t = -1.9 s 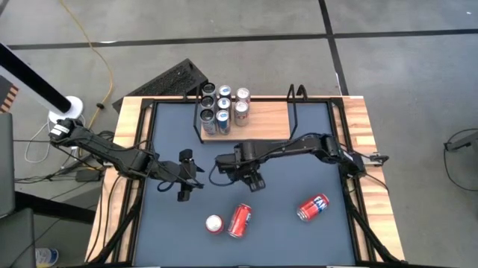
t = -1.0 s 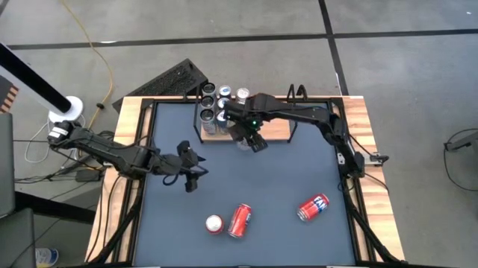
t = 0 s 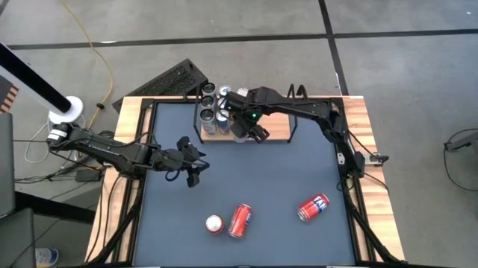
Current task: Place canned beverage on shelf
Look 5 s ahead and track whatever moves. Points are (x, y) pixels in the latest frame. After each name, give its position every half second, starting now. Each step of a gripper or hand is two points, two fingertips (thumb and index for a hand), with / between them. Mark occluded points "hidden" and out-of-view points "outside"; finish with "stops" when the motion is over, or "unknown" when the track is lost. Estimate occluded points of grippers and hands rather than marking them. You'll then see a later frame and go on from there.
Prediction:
robot's right gripper: (247, 135)/(238, 125) (249, 133)/(238, 125) (249, 132)/(238, 126) (248, 131)/(237, 123) (247, 132)/(235, 122) (247, 131)/(235, 120) (245, 129)/(233, 117) (242, 134)/(236, 119) (243, 144)/(242, 140) (239, 137)/(239, 136) (241, 132)/(241, 132)

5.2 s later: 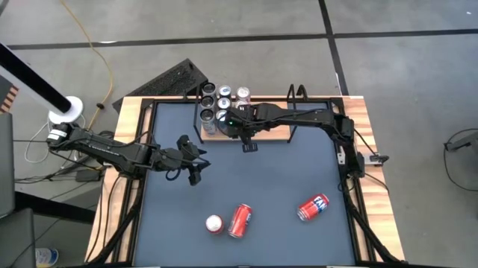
human hand: outside outside outside (273, 266)/(282, 253) (275, 254)/(286, 235) (273, 248)/(285, 230) (270, 249)/(282, 232) (270, 250)/(283, 233) (271, 250)/(284, 233) (271, 250)/(284, 233) outside
robot's right gripper: (241, 131)/(241, 131) (242, 128)/(242, 128) (252, 112)/(252, 112) (255, 87)/(255, 87) (256, 76)/(256, 76) (251, 79)/(251, 79) (248, 87)/(248, 87) (245, 90)/(245, 90) (243, 92)/(243, 92) (254, 83)/(254, 83) (275, 116)/(275, 116)

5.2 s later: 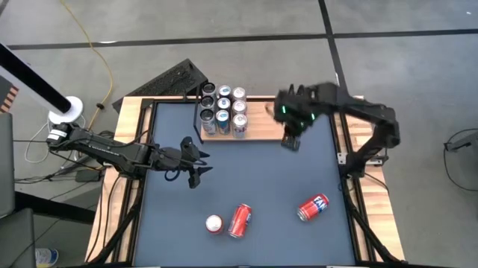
red Fanta can: (313, 207) (313, 207) (313, 207) (312, 206) (311, 205) hidden hidden (285, 163) (276, 166) (267, 163) (264, 160)
robot's right gripper: (285, 133)/(285, 133) (309, 184)/(309, 176) (318, 208)/(316, 193) (320, 211)/(315, 196) (317, 212)/(312, 198) (314, 208)/(311, 195) (305, 189)/(299, 177) (288, 163)/(277, 159) (283, 164)/(271, 163) (281, 169)/(265, 167) (276, 185)/(277, 170)

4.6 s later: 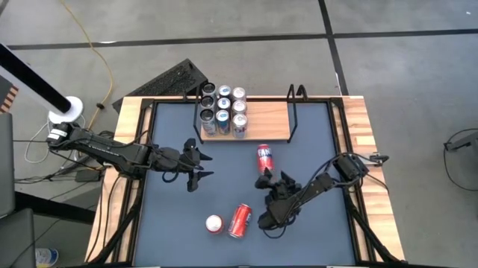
robot's right gripper: (281, 170)/(266, 167) (273, 180)/(279, 164) (258, 155)/(273, 146) (258, 163)/(271, 153) (258, 159)/(271, 154) (254, 160)/(269, 153) (255, 160)/(269, 154) (255, 156)/(265, 150) (259, 160)/(269, 154) (263, 165)/(274, 160) (258, 168)/(270, 162)

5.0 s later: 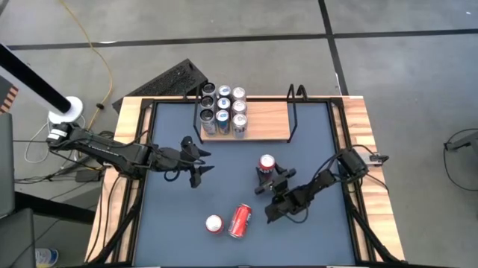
red Fanta can: (266, 167) (261, 171) (257, 175) (256, 174) (256, 173) hidden hidden hidden (255, 172) stops
robot's right gripper: (258, 168)/(270, 162) (251, 174)/(263, 166) (247, 176)/(258, 165) (246, 174)/(256, 162) (246, 171)/(256, 158) (254, 165)/(260, 149) (253, 176)/(255, 158) (253, 179)/(254, 162) (255, 181)/(256, 162) (255, 177)/(258, 158) (252, 175)/(256, 156)

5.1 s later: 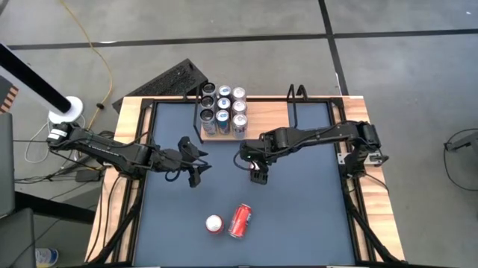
red Fanta can: (255, 172) (255, 172) (255, 172) (256, 171) (262, 153) (270, 118) (264, 103) (259, 103) stops
human hand: outside outside outside outside outside outside (284, 260)/(294, 244) (280, 252)/(291, 237) (278, 252)/(288, 237) (275, 253)/(285, 237) (274, 256)/(284, 235)
robot's left gripper: (208, 155)/(212, 166) (208, 154)/(211, 165) (207, 153)/(211, 164) (207, 153)/(211, 164) (207, 153)/(211, 164) (206, 151)/(210, 162) (203, 146)/(209, 156) (202, 141)/(208, 151) stops
robot's right gripper: (253, 174)/(257, 155) (254, 178)/(258, 160) (254, 182)/(257, 164) (256, 179)/(257, 166) (261, 167)/(262, 155) (271, 124)/(272, 112) (266, 106)/(266, 95) (263, 104)/(263, 93) (262, 106)/(262, 95) (259, 108)/(259, 97) (260, 108)/(260, 93)

